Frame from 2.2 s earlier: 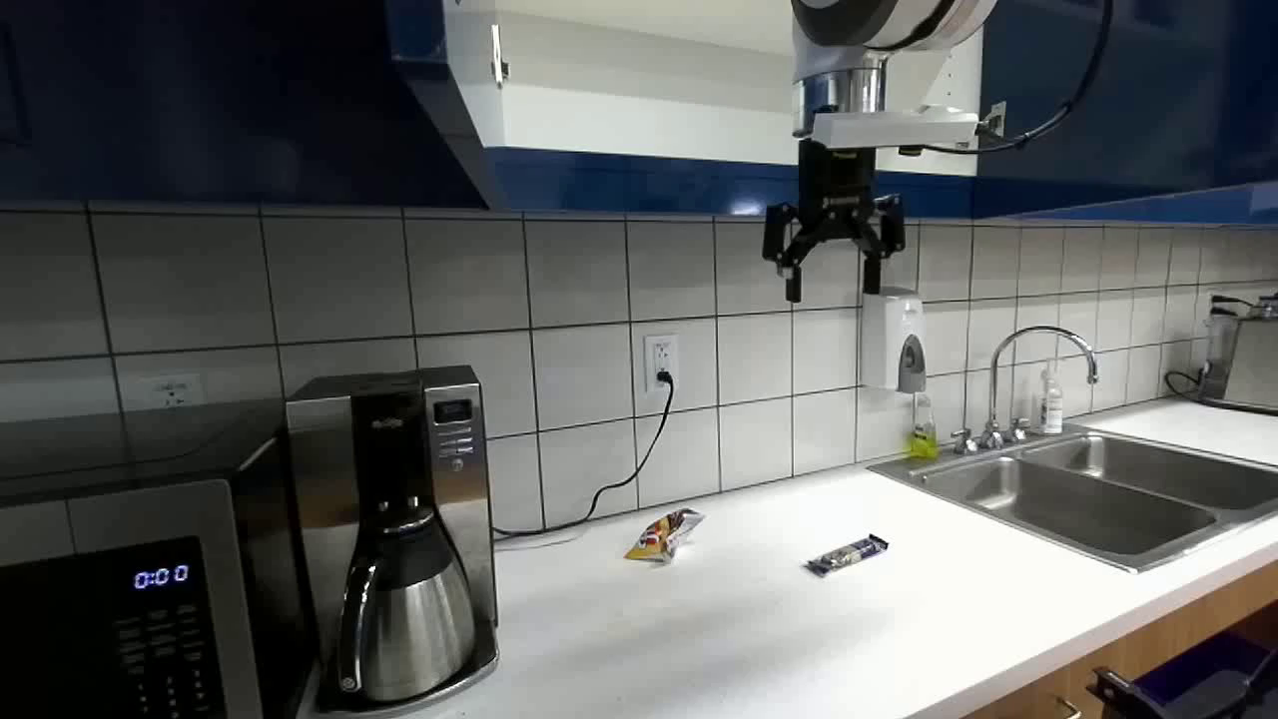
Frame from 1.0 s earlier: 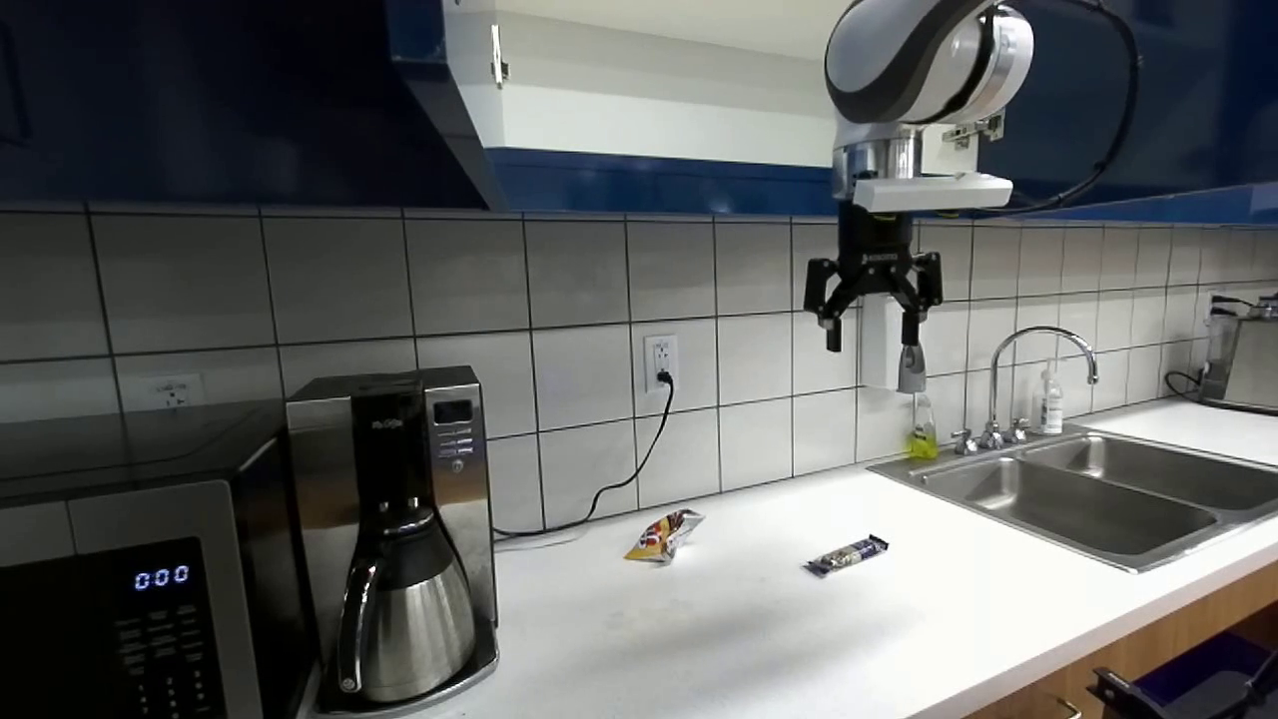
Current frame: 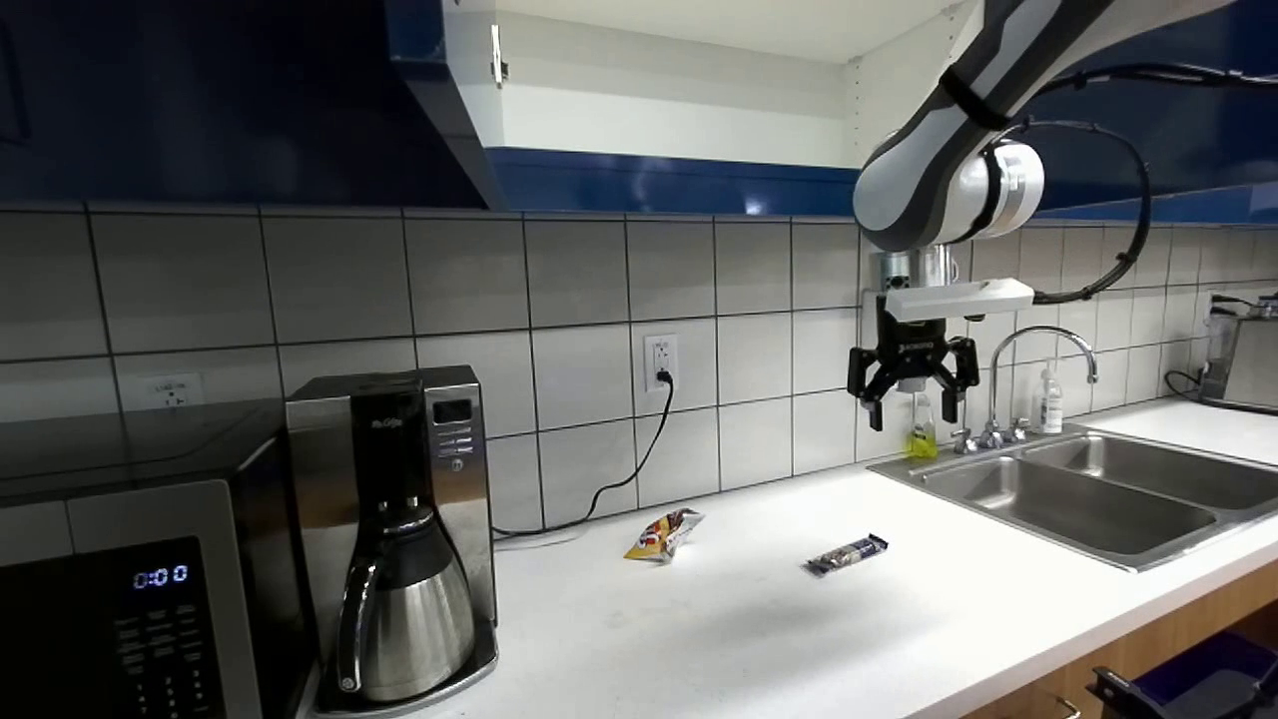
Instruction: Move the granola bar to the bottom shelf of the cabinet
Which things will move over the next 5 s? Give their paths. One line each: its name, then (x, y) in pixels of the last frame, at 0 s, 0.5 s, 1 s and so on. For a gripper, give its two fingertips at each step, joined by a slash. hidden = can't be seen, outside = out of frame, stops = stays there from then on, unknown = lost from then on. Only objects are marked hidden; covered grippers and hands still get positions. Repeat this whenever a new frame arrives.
gripper: (946, 421)/(880, 430) (922, 469)/(859, 476) (905, 488)/(844, 494) (897, 499)/(839, 504) (883, 508)/(828, 514) (885, 517)/(831, 522) (884, 520)/(831, 526) (884, 521)/(830, 526) (881, 526)/(827, 531) (878, 538)/(822, 538) (892, 542)/(839, 533)

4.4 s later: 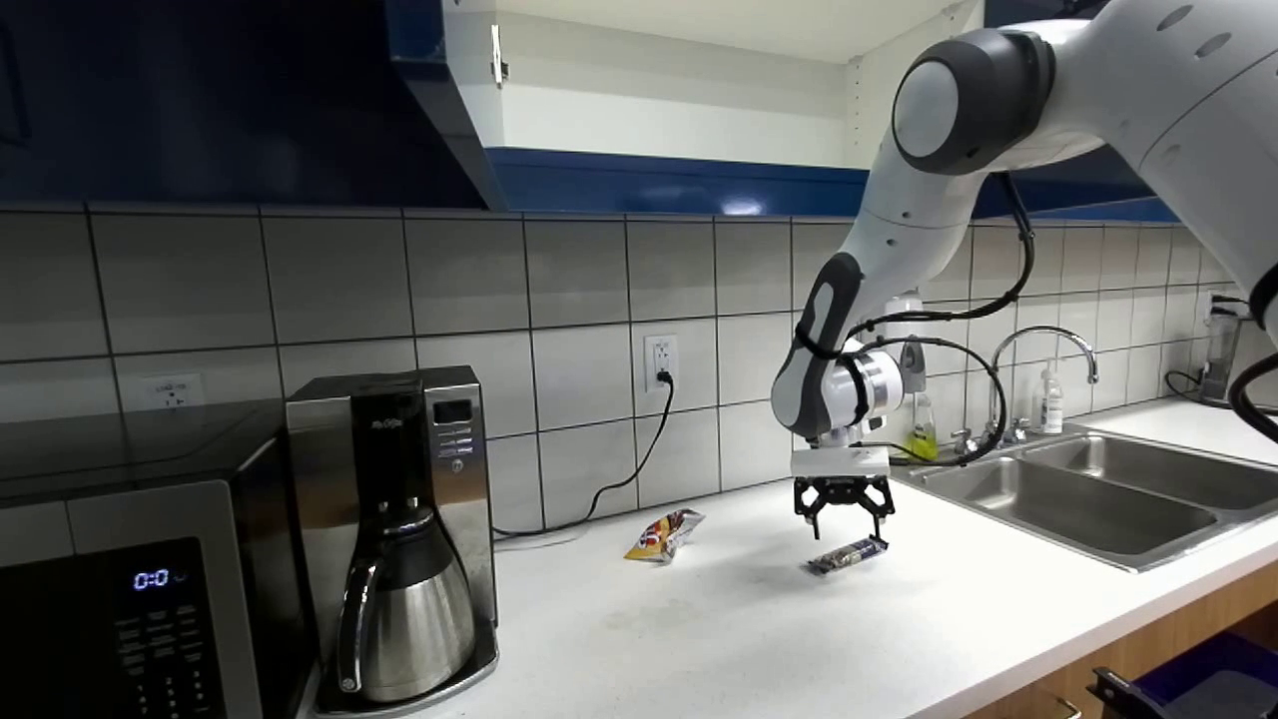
dark-wrapped granola bar: (847, 555) (847, 555) (847, 555) (847, 555) (847, 555) (847, 555) (846, 554) (845, 554) (841, 546) (834, 533) (828, 517)
gripper: (876, 537)/(820, 538) (891, 541)/(837, 533) (891, 550)/(839, 538) (883, 555)/(834, 542) (878, 560)/(830, 547) (869, 563)/(834, 552) (857, 558)/(840, 553) (857, 559)/(840, 553) (854, 556)/(837, 551) (844, 543)/(828, 538) (839, 520)/(822, 514)

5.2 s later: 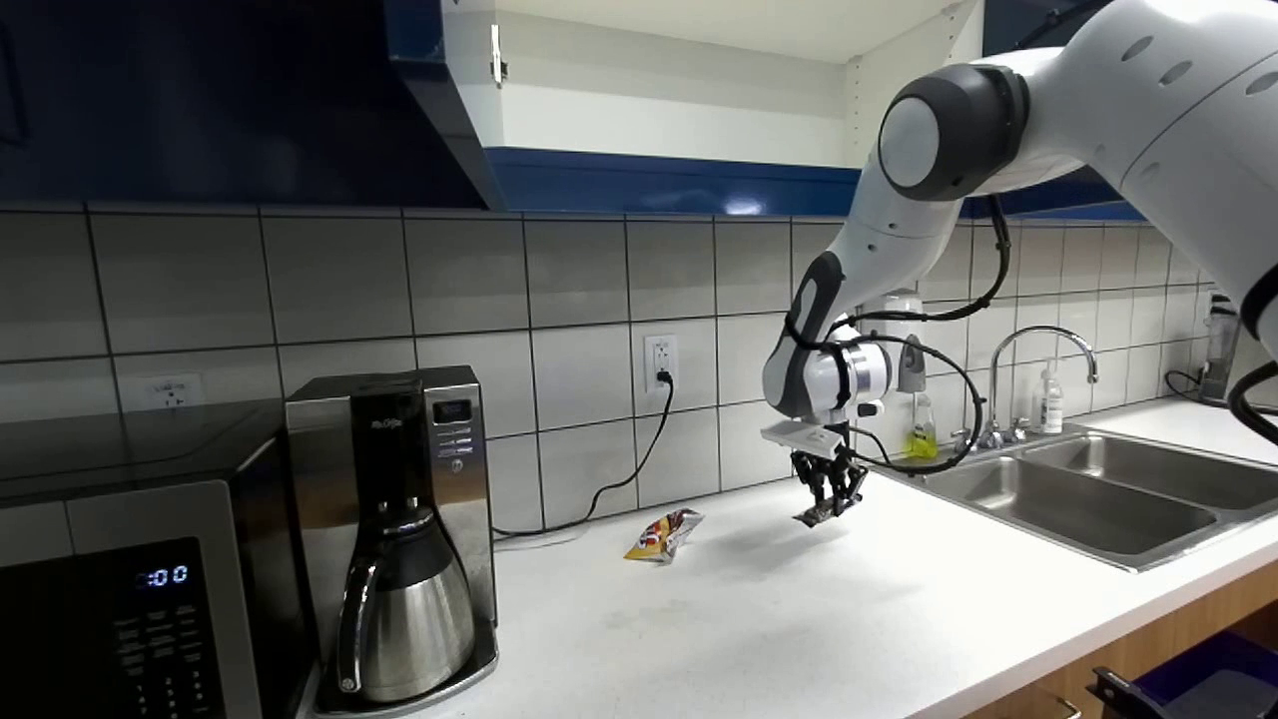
dark-wrapped granola bar: (827, 509) (819, 509) (817, 511) (813, 514) (806, 518) (800, 521) (807, 519) (814, 518) (833, 526) (848, 533) (856, 530)
gripper: (839, 514)/(822, 509) (835, 511)/(817, 507) (828, 513)/(808, 512) (824, 512)/(806, 514) (806, 515)/(789, 519) (800, 517)/(784, 522) (801, 511)/(785, 517) (814, 513)/(798, 518) (835, 520)/(817, 525) (851, 533)/(832, 538) (857, 528)/(839, 534)

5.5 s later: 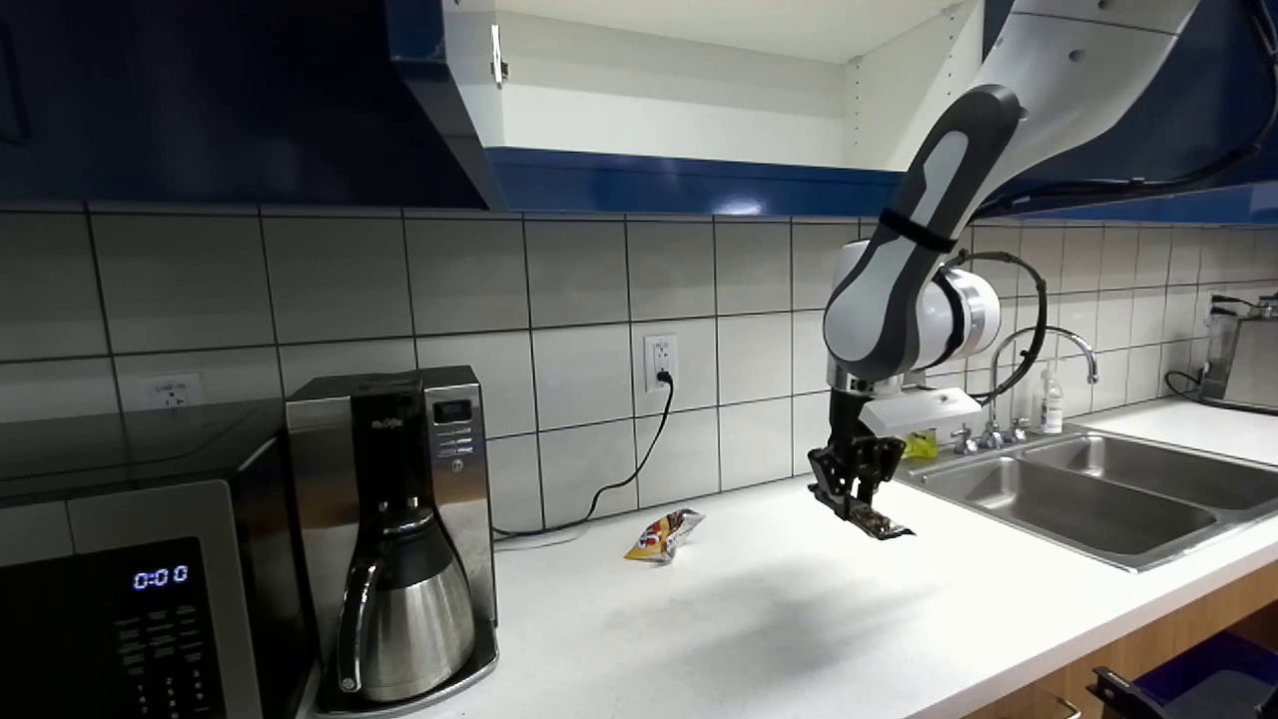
dark-wrapped granola bar: (861, 513) (857, 480) (854, 444) (858, 409) (865, 379) (865, 346) (865, 313) (862, 278) (857, 240) (849, 199) (851, 165)
gripper: (860, 511)/(842, 517) (860, 481)/(841, 487) (858, 443)/(837, 447) (859, 413)/(839, 417) (876, 380)/(855, 384) (881, 346)/(858, 350) (874, 318)/(852, 322) (868, 282)/(846, 285) (860, 245)/(837, 247) (855, 205)/(831, 207) (854, 172)/(830, 173)

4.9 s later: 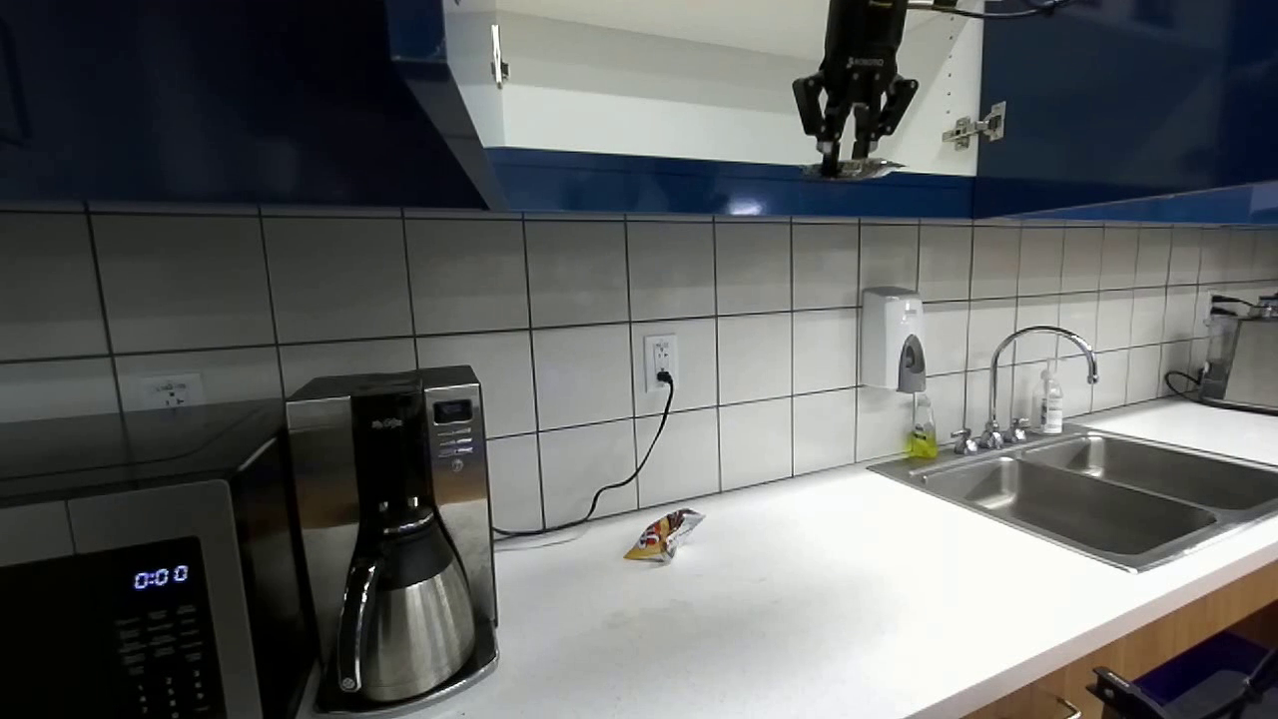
dark-wrapped granola bar: (853, 170) (847, 137) (839, 113) (817, 108) (787, 111) (762, 116) (745, 123) (727, 131) (709, 141) (696, 152) (691, 156)
gripper: (854, 176)/(830, 177) (853, 146)/(829, 147) (846, 118)/(822, 117) (826, 115)/(802, 114) (791, 116)/(768, 114) (770, 123)/(748, 121) (751, 128)/(730, 125) (732, 133)/(712, 130) (714, 147)/(695, 144) (702, 160)/(683, 157) (693, 166)/(673, 162)

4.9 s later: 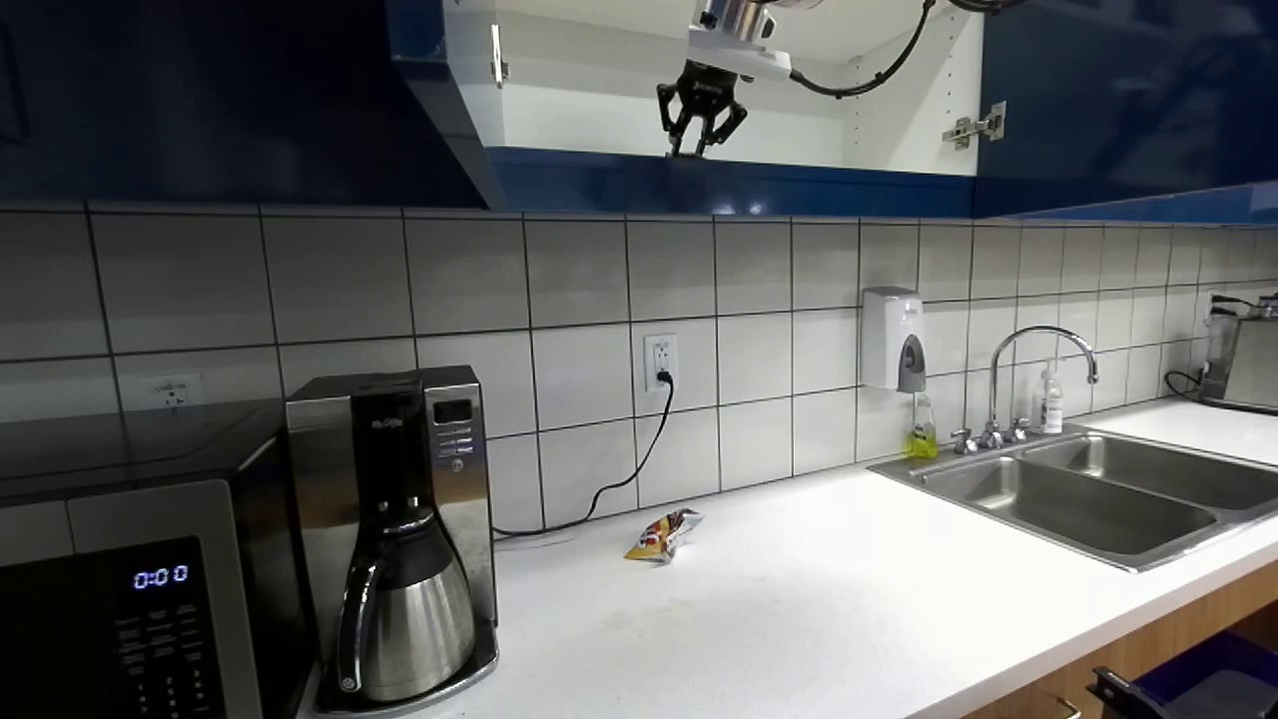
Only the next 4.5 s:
gripper: (694, 165)/(675, 161) (703, 168)/(663, 160) (710, 161)/(658, 152) (712, 153)/(660, 143) (718, 136)/(665, 126) (737, 129)/(682, 119) (762, 127)/(704, 119) (799, 142)/(740, 138) (836, 192)/(779, 190) (870, 278)/(813, 280)

